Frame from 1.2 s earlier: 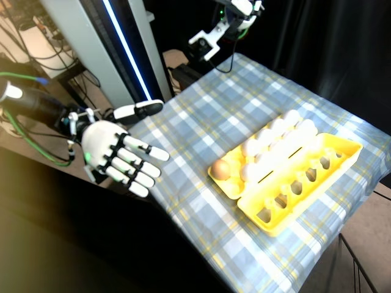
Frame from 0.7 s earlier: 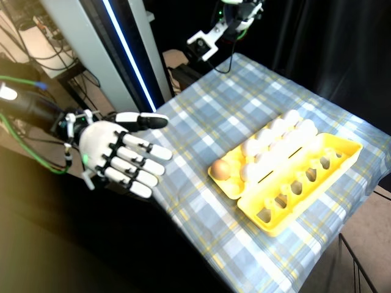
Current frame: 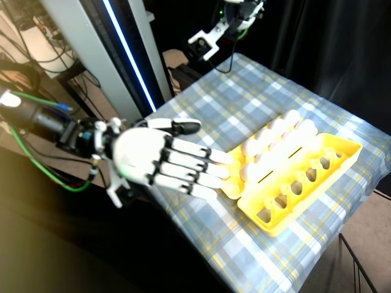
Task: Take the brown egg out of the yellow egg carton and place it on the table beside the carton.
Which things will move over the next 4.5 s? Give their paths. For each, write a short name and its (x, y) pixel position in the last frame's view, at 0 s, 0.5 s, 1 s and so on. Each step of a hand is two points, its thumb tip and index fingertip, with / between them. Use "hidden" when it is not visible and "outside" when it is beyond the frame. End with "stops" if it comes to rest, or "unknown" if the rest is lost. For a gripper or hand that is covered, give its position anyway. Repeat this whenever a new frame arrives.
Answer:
brown egg: (221, 170) (221, 170) (221, 170) (220, 169) (216, 158) (208, 140) (202, 129) hidden hidden (194, 153)
left robot hand: (200, 127)/(232, 160) (210, 142)/(244, 172) (212, 152)/(241, 175) (210, 160)/(235, 169) (206, 154)/(231, 155) (199, 136)/(223, 136) (193, 126)/(217, 125) (188, 121)/(210, 130) (172, 108)/(187, 139) (159, 98)/(168, 145)

